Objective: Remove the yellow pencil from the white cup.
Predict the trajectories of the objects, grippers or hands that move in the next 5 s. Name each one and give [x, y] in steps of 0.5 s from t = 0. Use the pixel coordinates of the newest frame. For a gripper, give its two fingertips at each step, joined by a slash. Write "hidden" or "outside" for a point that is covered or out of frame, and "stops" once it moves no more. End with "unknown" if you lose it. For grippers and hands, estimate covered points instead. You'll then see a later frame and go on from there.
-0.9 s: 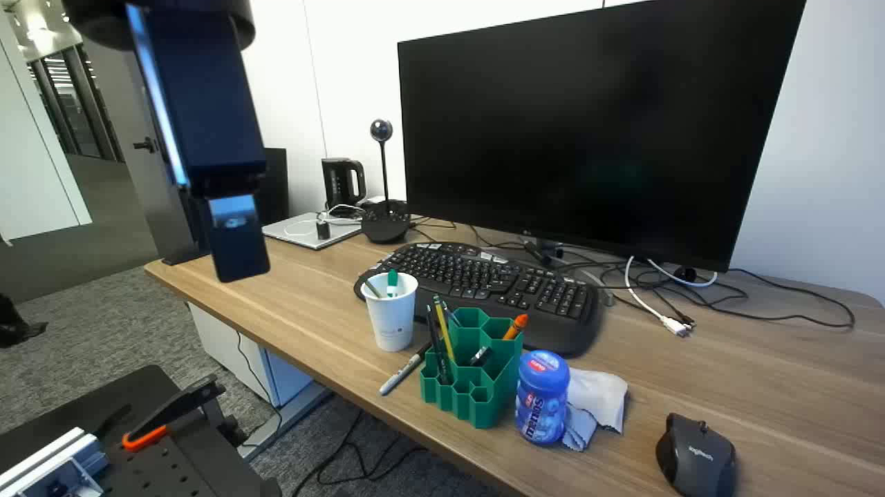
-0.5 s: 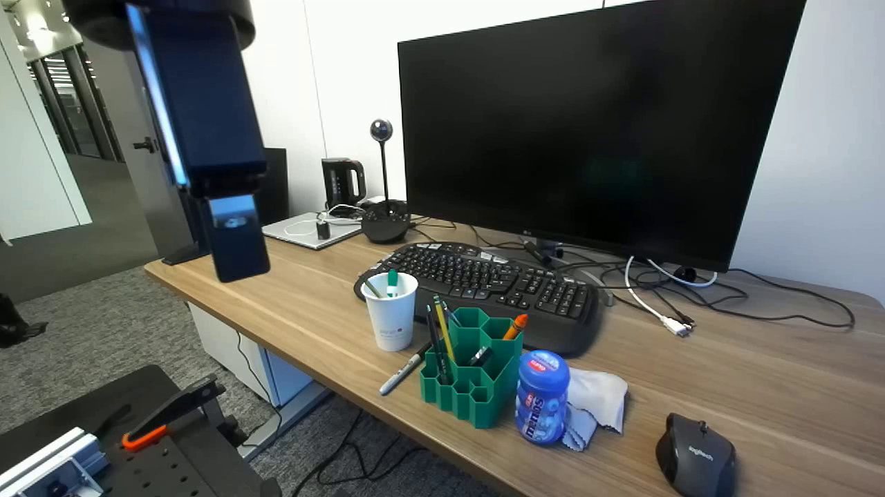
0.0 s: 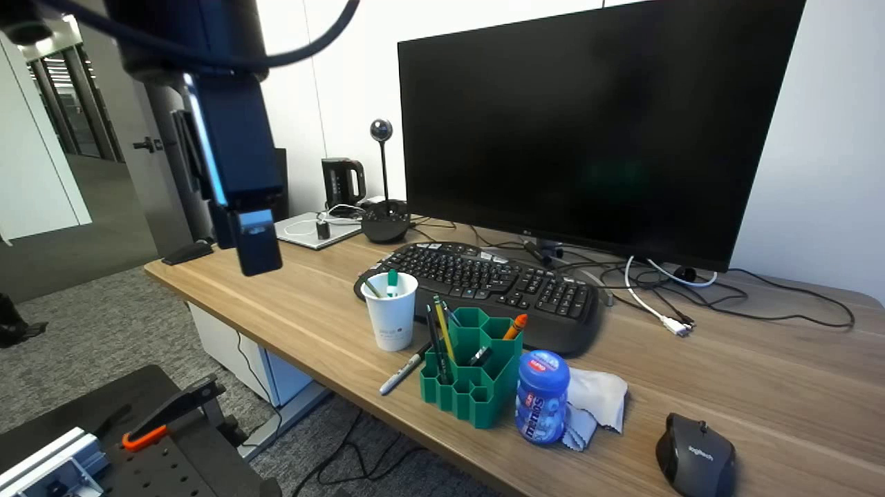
yellow pencil: [386, 308] [386, 308] [386, 308] [386, 308] [386, 308] [386, 309] [384, 308] [374, 277] [311, 260] [305, 285] [333, 301]
gripper: [263, 272]/[237, 250] [333, 248]/[309, 228] [374, 275]/[352, 255] [383, 291]/[360, 272] [378, 300]/[357, 281] [372, 300]/[364, 292] [362, 292]/[360, 290] [350, 260]/[347, 258] [286, 241]/[283, 240] [278, 273]/[275, 272] [314, 304]/[311, 304]

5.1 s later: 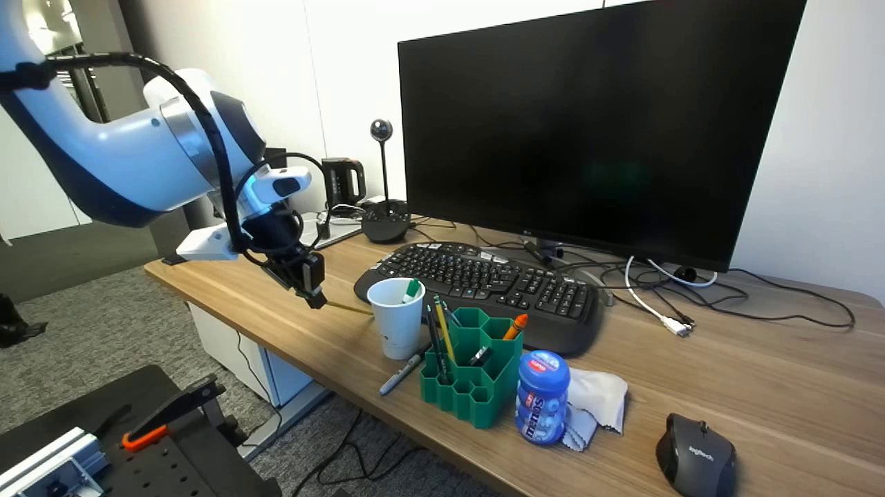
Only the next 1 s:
yellow pencil: [342, 305] [336, 324] [333, 315]
gripper: [321, 305]/[318, 304] [320, 338]/[303, 335] [293, 345]/[264, 334]

